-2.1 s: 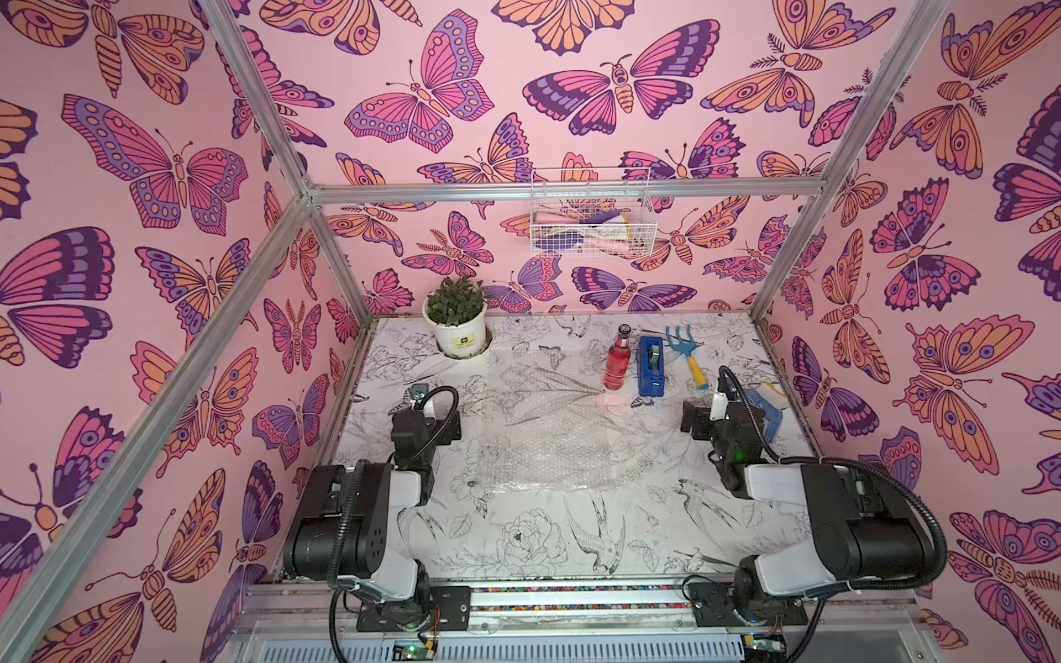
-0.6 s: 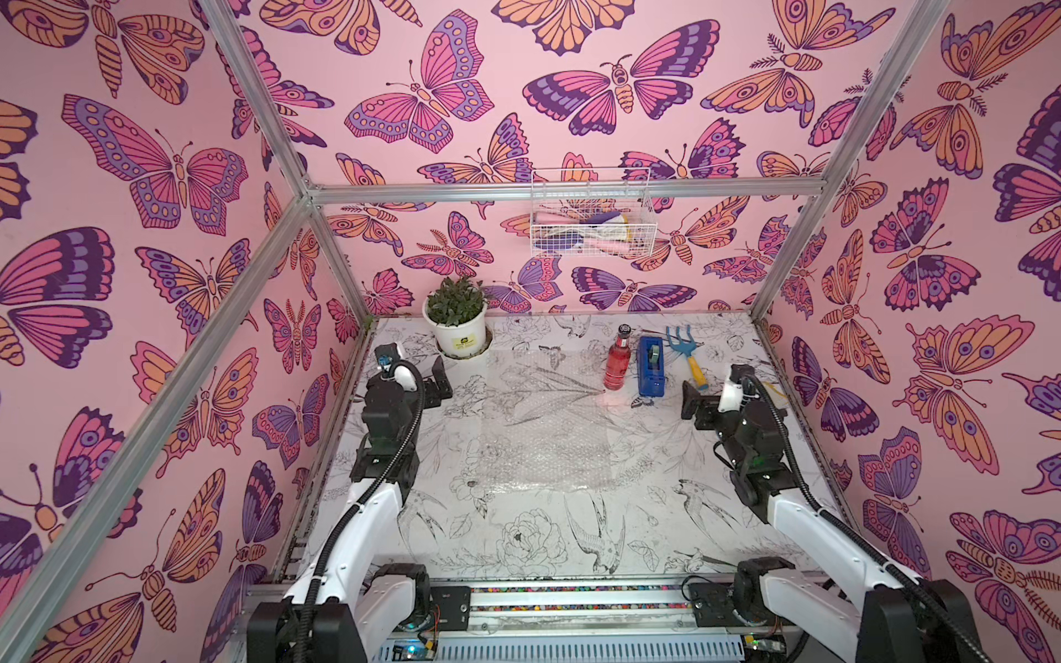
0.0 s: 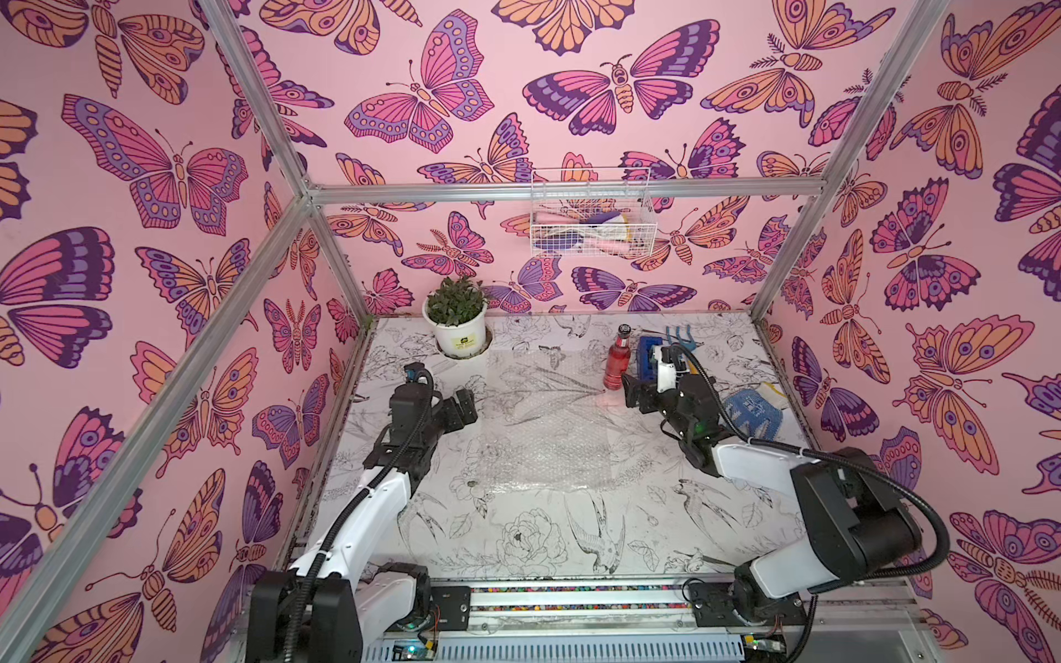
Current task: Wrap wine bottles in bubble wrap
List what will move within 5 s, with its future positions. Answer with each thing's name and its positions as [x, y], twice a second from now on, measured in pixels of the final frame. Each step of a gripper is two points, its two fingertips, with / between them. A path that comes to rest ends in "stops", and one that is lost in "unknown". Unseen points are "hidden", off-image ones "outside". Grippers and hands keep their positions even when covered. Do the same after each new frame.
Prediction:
red wine bottle: [617, 361] [617, 361] [617, 361] [617, 361] [608, 368] [597, 399] [586, 431] [575, 462] [562, 469] stops
robot's left gripper: [432, 405]/[471, 393] [435, 410]/[473, 397] [435, 414]/[473, 401] [435, 418]/[473, 405] [447, 442]/[471, 429] [470, 462]/[479, 457] [475, 465]/[482, 461] [478, 462]/[485, 458] [478, 462]/[485, 458] [479, 460]/[488, 455] [476, 460]/[493, 451]
robot's right gripper: [622, 375]/[658, 368] [604, 361]/[638, 356] [600, 353]/[632, 349] [605, 351]/[626, 348] [597, 359]/[615, 353] [589, 399]/[603, 382] [579, 457]/[584, 432] [563, 470]/[564, 444] [552, 478]/[551, 453] [543, 483]/[542, 459] [544, 490]/[546, 450]

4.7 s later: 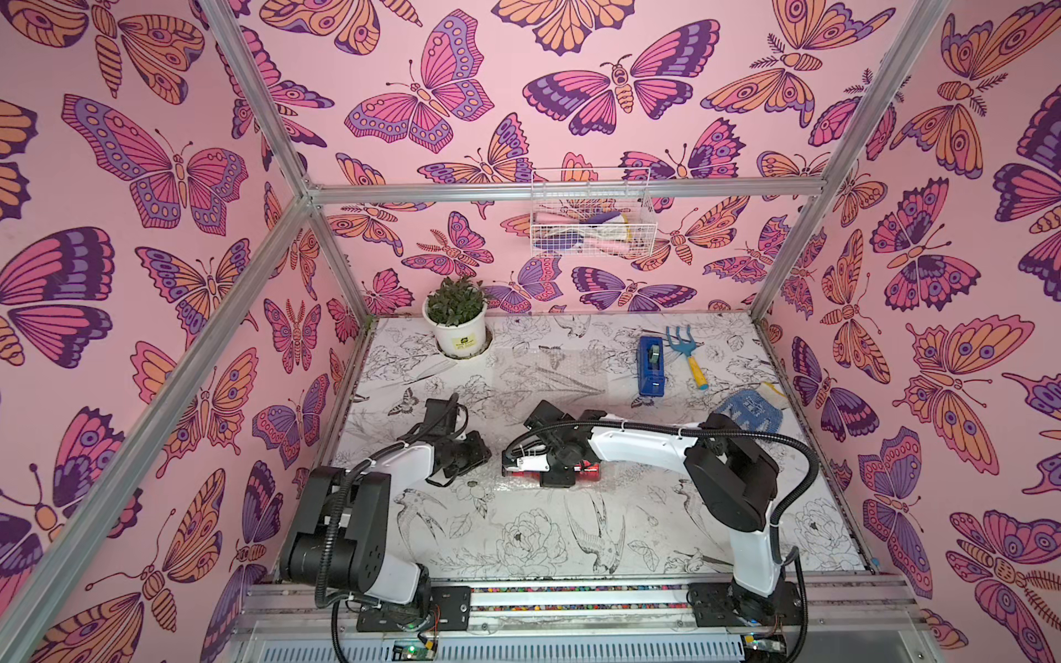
robot's left gripper: [479, 460]/[490, 454] [466, 462]/[494, 447] [476, 387]/[516, 399] [528, 443]/[541, 489] [543, 451]/[546, 495] [553, 440]/[552, 478] [550, 449]/[550, 473] [545, 455]/[549, 477] [548, 467]/[552, 485] [545, 466]/[551, 483] [542, 461]/[548, 477]
robot's right gripper: [544, 484]/[544, 461] [543, 481]/[547, 440] [595, 430]/[625, 402] [637, 416]/[675, 406] [636, 417]/[672, 407] [640, 416]/[676, 407] [635, 427]/[670, 410] [613, 491]/[628, 445] [592, 500]/[593, 454] [575, 490]/[571, 448] [573, 483]/[566, 445]

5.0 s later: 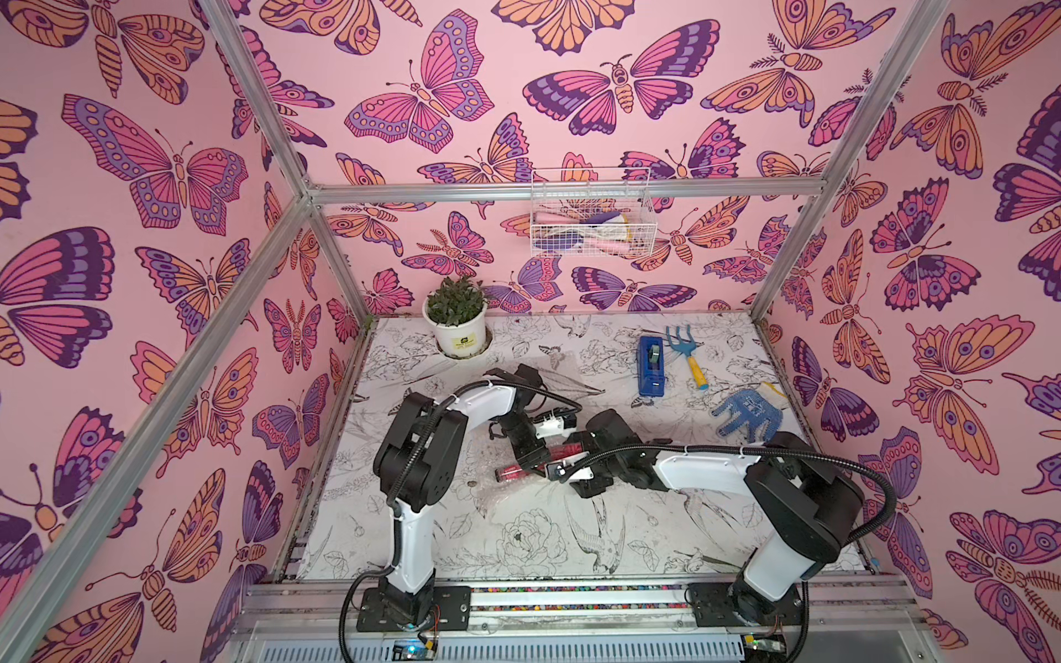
robot's left gripper: [542, 461]/[548, 477] [541, 460]/[546, 476] [542, 464]/[545, 481] [542, 464]/[545, 482] [542, 464]/[544, 482] [541, 465]/[543, 484] [541, 461]/[542, 486] [526, 433]/[531, 475] [545, 436]/[544, 479] [557, 448]/[554, 471] [554, 450]/[552, 473]
robot's right gripper: [573, 483]/[567, 444] [580, 476]/[577, 435] [595, 481]/[593, 440] [584, 489]/[584, 448] [576, 484]/[591, 446] [566, 482]/[576, 455] [566, 490]/[572, 469] [573, 489]/[578, 470] [580, 488]/[584, 474] [582, 483]/[586, 470] [587, 477]/[598, 448]

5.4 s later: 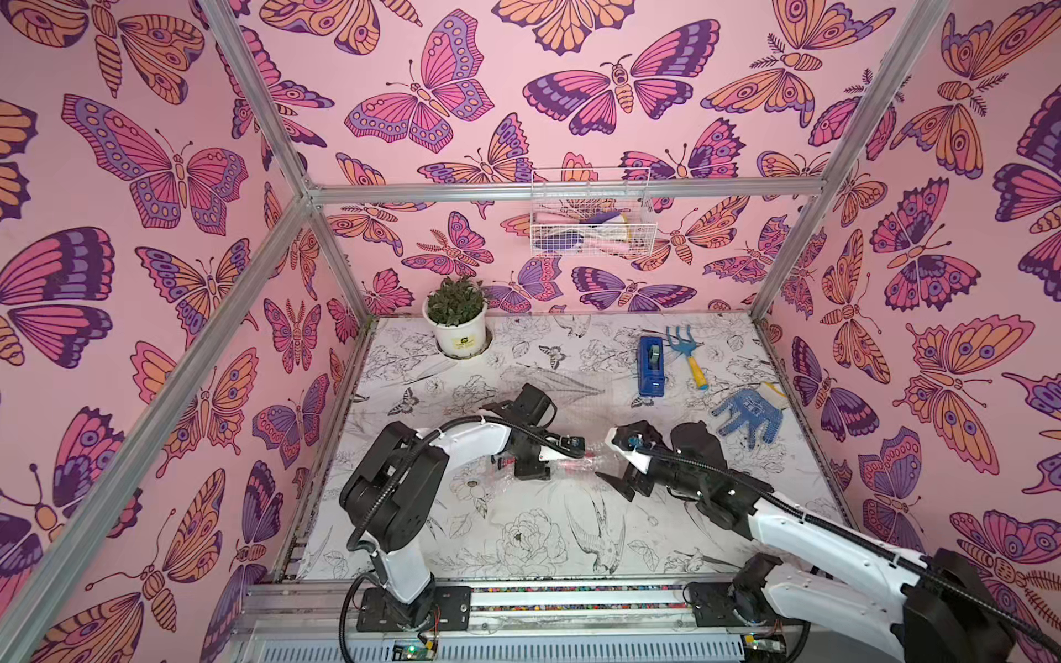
robot's left gripper: [547, 456]/[547, 478] [547, 466]/[549, 484] [547, 469]/[549, 484] [543, 465]/[546, 480] [541, 455]/[547, 480] [523, 411]/[535, 444] [492, 412]/[514, 451] [535, 443]/[539, 488] [564, 450]/[561, 481] [567, 451]/[565, 473] [550, 454]/[550, 477]
robot's right gripper: [597, 473]/[615, 431] [592, 501]/[593, 456] [573, 489]/[569, 449] [570, 485]/[564, 449] [573, 484]/[567, 452] [575, 474]/[571, 452] [581, 474]/[577, 452] [591, 481]/[589, 462] [600, 485]/[599, 468] [596, 480]/[598, 457] [608, 471]/[617, 429]

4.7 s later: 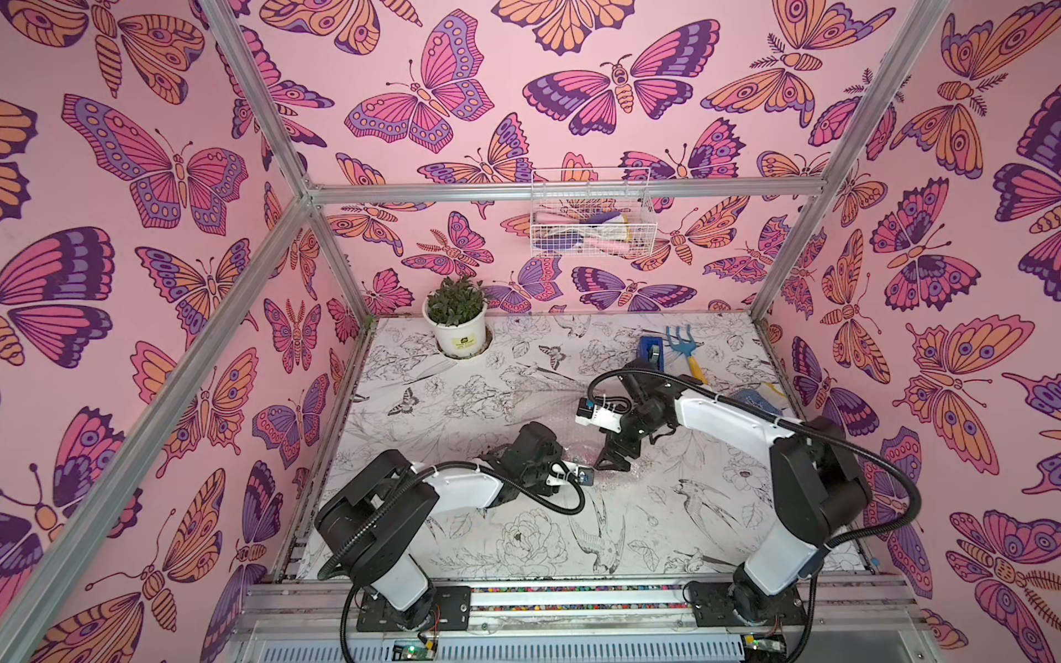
robot's left gripper: [561, 452]/[559, 475] [549, 455]/[550, 477] [549, 456]/[550, 474] [543, 453]/[545, 475] [513, 407]/[527, 449] [539, 446]/[539, 491] [572, 451]/[567, 483] [564, 451]/[562, 474] [545, 454]/[547, 475] [548, 471]/[551, 485] [542, 470]/[546, 484]
robot's right gripper: [595, 468]/[601, 433] [603, 494]/[605, 449] [584, 471]/[582, 436] [580, 466]/[577, 447] [584, 471]/[580, 449] [590, 478]/[589, 461] [592, 480]/[592, 465] [593, 467]/[598, 435] [601, 484]/[606, 439] [582, 480]/[580, 437] [580, 478]/[575, 450]

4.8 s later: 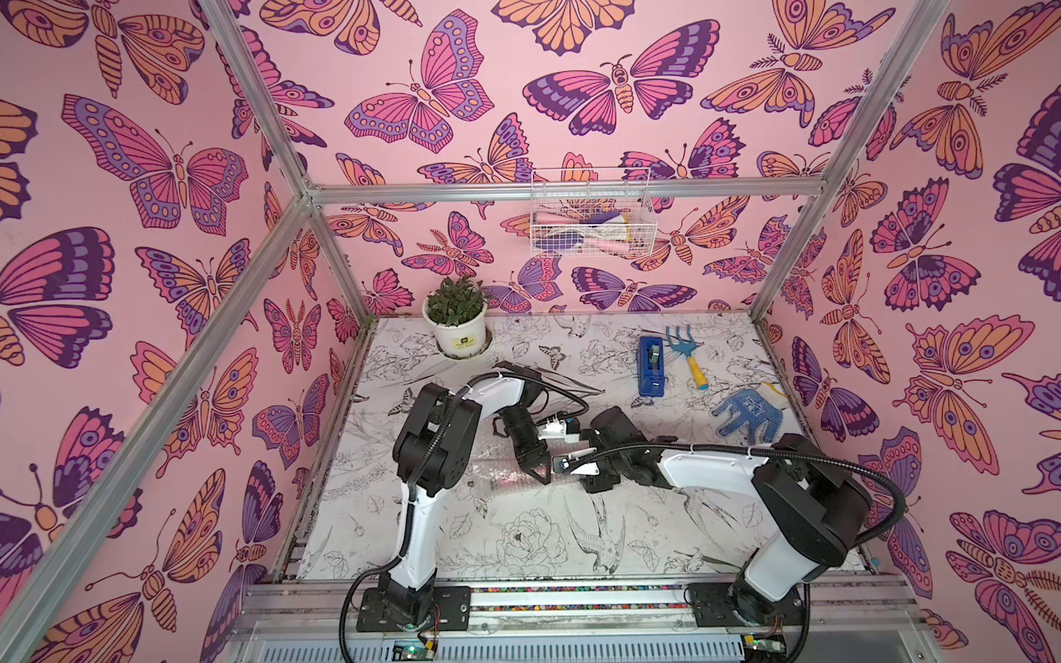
robot's left gripper: [545, 471]/[548, 484] [538, 447]/[545, 477] [508, 409]/[525, 452] [544, 452]/[544, 496] [551, 454]/[550, 477] [538, 457]/[539, 480] [541, 467]/[543, 483] [540, 465]/[542, 482] [523, 417]/[535, 451] [521, 430]/[532, 476] [549, 442]/[550, 486]
robot's right gripper: [580, 479]/[576, 442] [579, 477]/[575, 453] [584, 482]/[581, 460] [590, 484]/[589, 466] [592, 484]/[596, 454] [595, 476]/[602, 430] [575, 492]/[571, 448] [566, 478]/[561, 452] [570, 479]/[566, 456] [584, 484]/[583, 465] [582, 479]/[584, 464]

